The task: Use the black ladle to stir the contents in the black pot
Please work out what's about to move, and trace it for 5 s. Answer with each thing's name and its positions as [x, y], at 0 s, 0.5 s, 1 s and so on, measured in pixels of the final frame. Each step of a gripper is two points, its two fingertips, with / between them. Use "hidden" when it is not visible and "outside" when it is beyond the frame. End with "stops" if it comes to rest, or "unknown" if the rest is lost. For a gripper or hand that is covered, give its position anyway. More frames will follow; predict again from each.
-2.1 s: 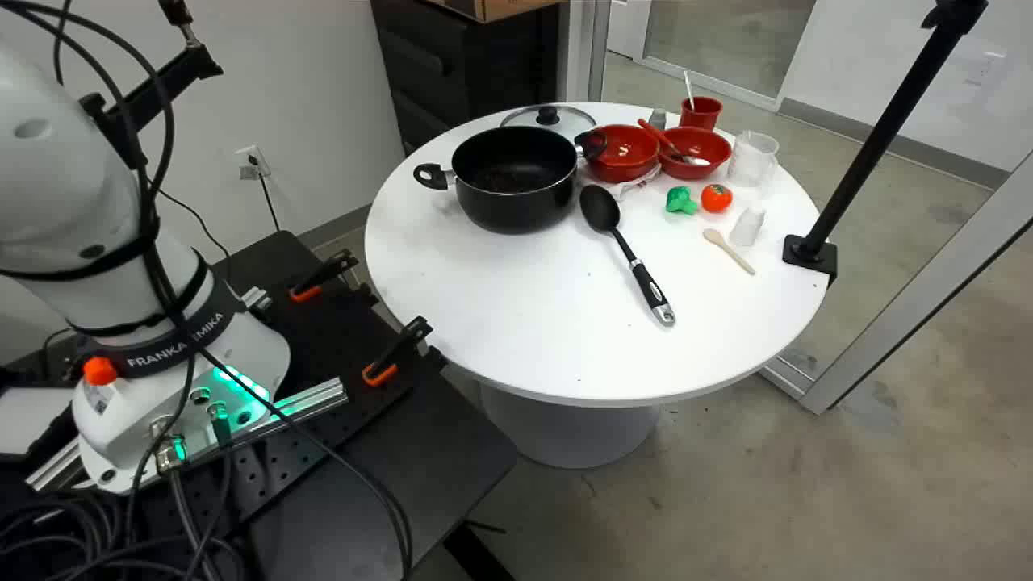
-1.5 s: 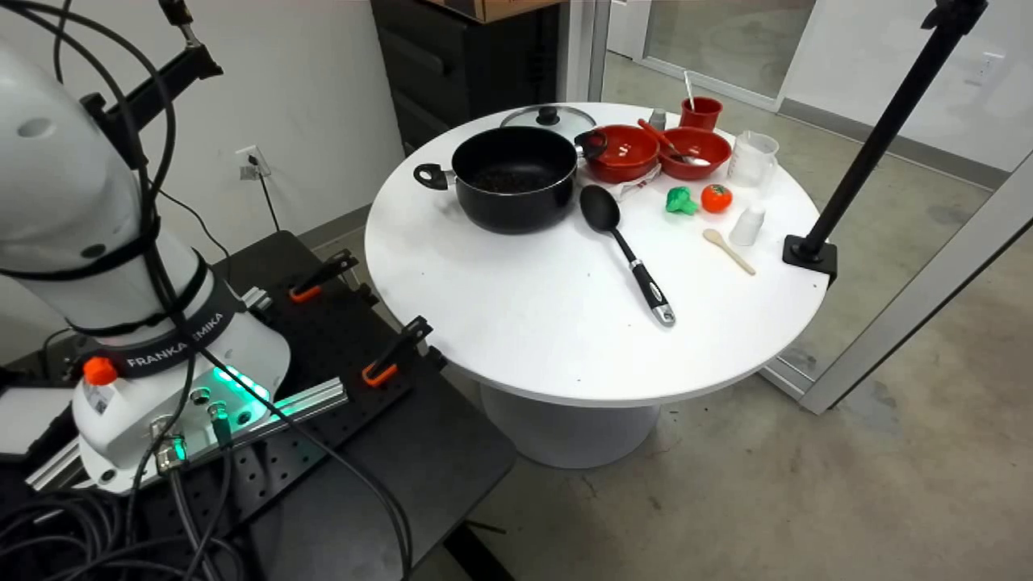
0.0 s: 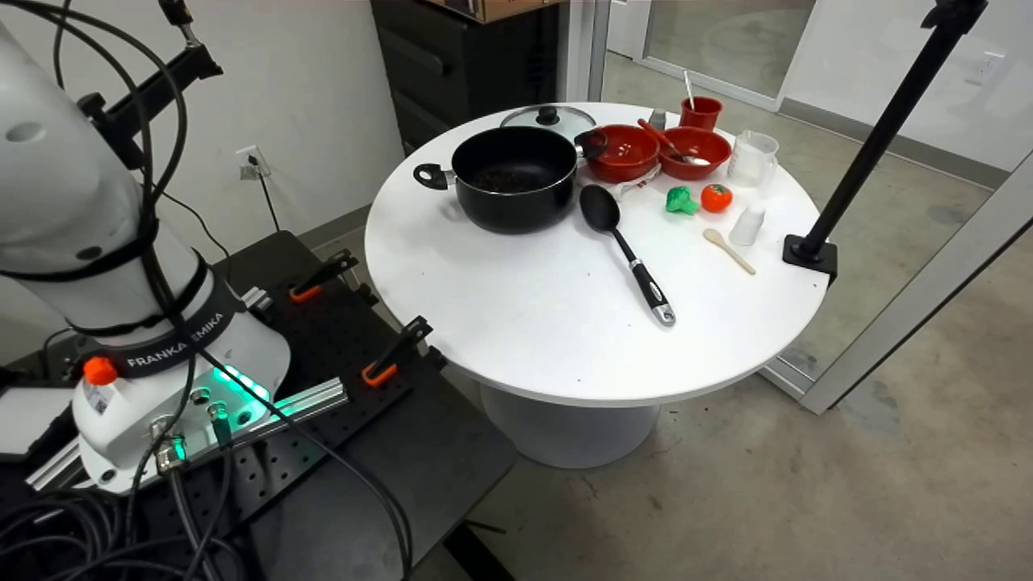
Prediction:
gripper: [547, 4]/[482, 14] [599, 28]/[536, 37] [634, 103]/[582, 107] [662, 142]/[614, 145] [679, 159]/[629, 162] [668, 158]/[620, 166] [676, 186]/[630, 194] [705, 212]/[662, 225] [702, 228]/[658, 238] [697, 237]/[653, 244] [686, 255]/[642, 261]

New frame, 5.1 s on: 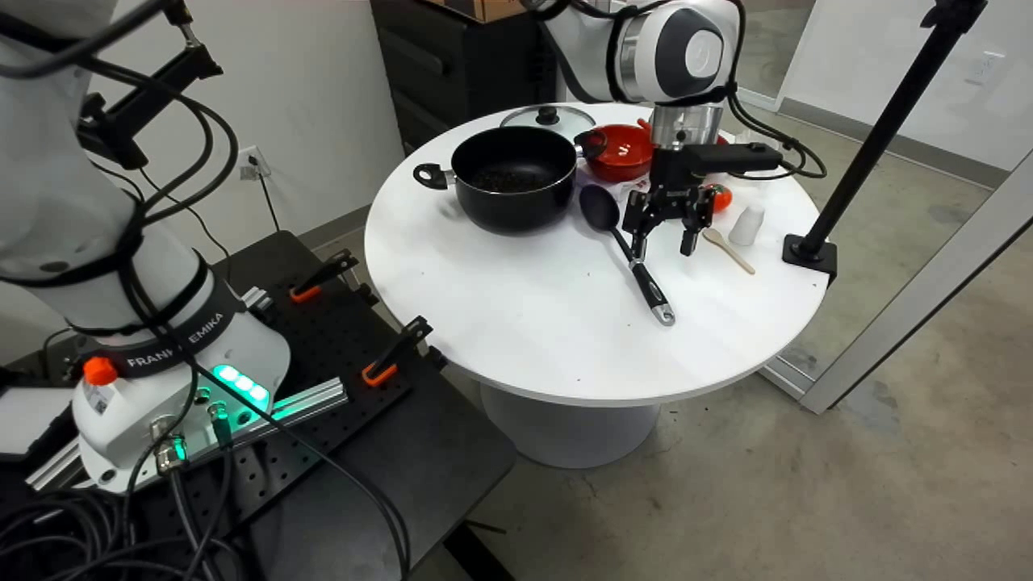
gripper: [684, 256]/[640, 262] [683, 278]/[640, 289] [678, 290]/[635, 304] [675, 286]/[633, 300] [675, 289]/[635, 302] [673, 296]/[644, 305] [667, 299]/[658, 302] [665, 299]/[665, 299] [669, 296]/[649, 303] [664, 298]/[642, 306] [662, 301]/[649, 305]

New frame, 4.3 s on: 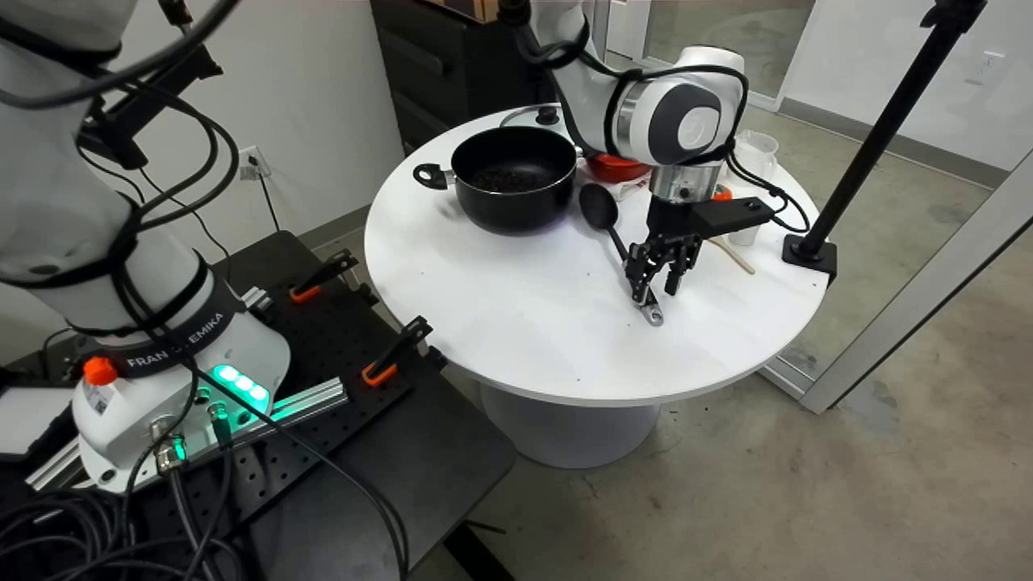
black ladle: [621, 252] [624, 242] [627, 233] [646, 200] [645, 145] [613, 110] [574, 116] [562, 136] [575, 146] [563, 152] [544, 155]
gripper: [668, 295]/[640, 305] [662, 300]/[649, 304] [659, 295]/[645, 297] [681, 254]/[664, 254] [694, 191]/[677, 192] [675, 118]/[659, 117] [635, 110]/[622, 107] [618, 112]/[605, 112] [620, 114]/[607, 120] [605, 121]/[592, 129] [574, 126]/[563, 133]

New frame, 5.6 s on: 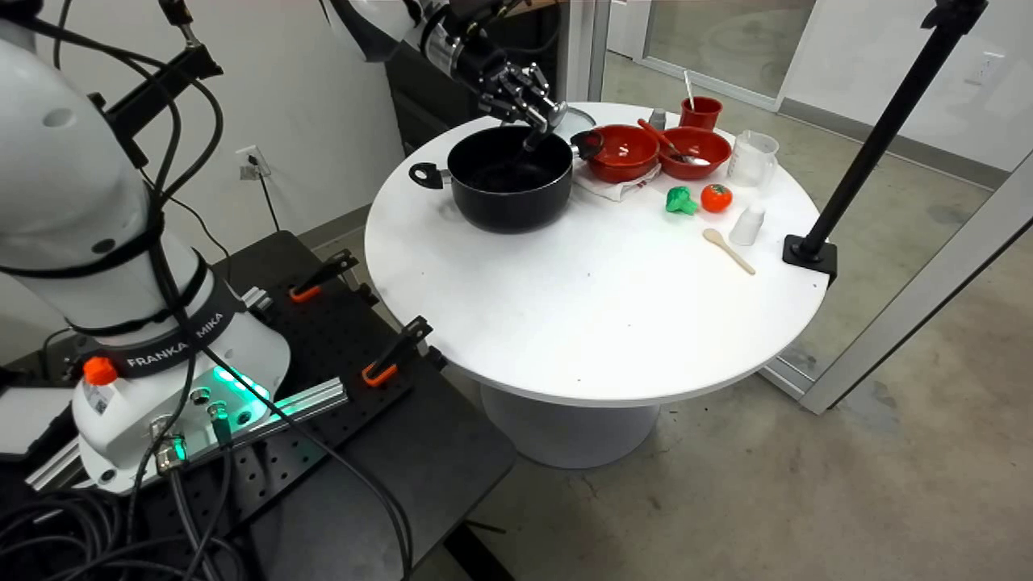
black ladle: [526, 147] [546, 151] [565, 155] [569, 157] [562, 157] [532, 152] [513, 150] [507, 143] [501, 131] [514, 129] [542, 131]
gripper: [560, 116]/[549, 125] [575, 111]/[563, 122] [614, 121]/[600, 132] [625, 135]/[610, 144] [604, 126]/[590, 135] [576, 106]/[563, 115] [554, 111]/[544, 119] [538, 95]/[530, 105] [525, 85]/[519, 97] [540, 82]/[534, 96] [567, 80]/[560, 93]

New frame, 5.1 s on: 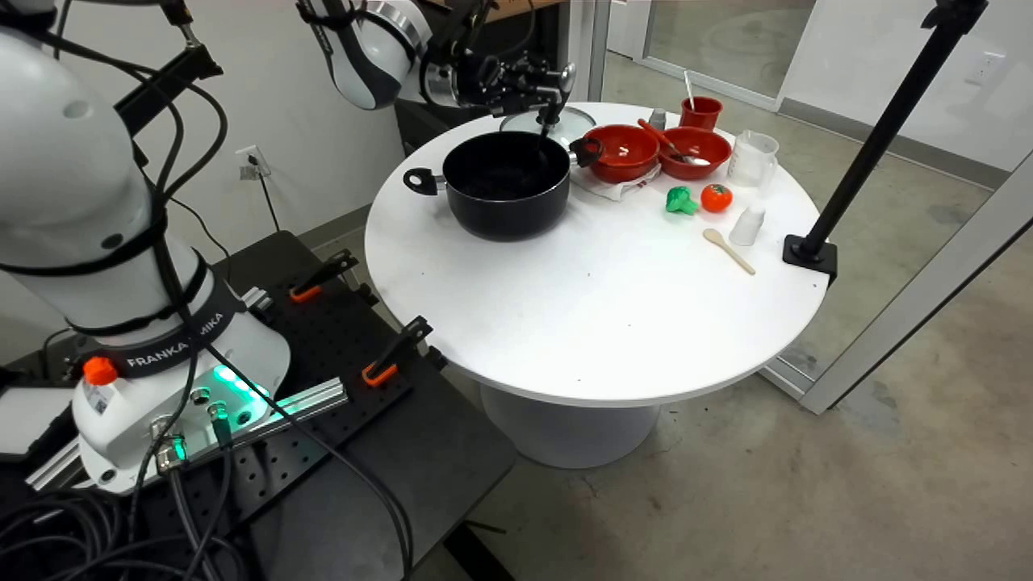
black ladle: [546, 131] [564, 133] [549, 147] [527, 156] [516, 158] [508, 157] [511, 143] [530, 108] [544, 96] [552, 102] [551, 111]
gripper: [570, 80]/[563, 94] [595, 80]/[586, 93] [590, 98]/[579, 106] [566, 112]/[558, 120] [545, 130]/[539, 138] [538, 129]/[532, 140] [548, 122]/[541, 133] [571, 75]/[561, 88] [590, 31]/[578, 46] [599, 48]/[590, 65] [581, 61]/[577, 81]

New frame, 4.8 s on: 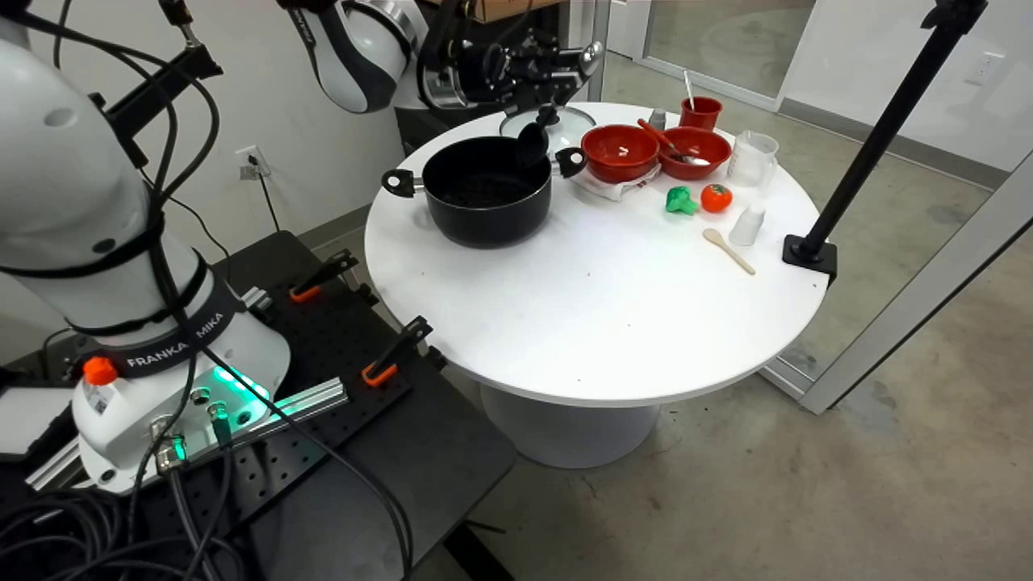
black ladle: [557, 106] [541, 119] [526, 131] [511, 144] [503, 159] [513, 160] [527, 150] [531, 154] [513, 156] [513, 170] [533, 179]
gripper: [587, 57]/[582, 76] [575, 64]/[571, 84] [555, 68]/[553, 87] [541, 96]/[538, 112] [535, 117]/[532, 131] [545, 117]/[541, 131] [571, 94]/[566, 110] [578, 104]/[573, 119] [561, 127]/[555, 141] [551, 144]/[544, 157] [581, 155]/[572, 168]

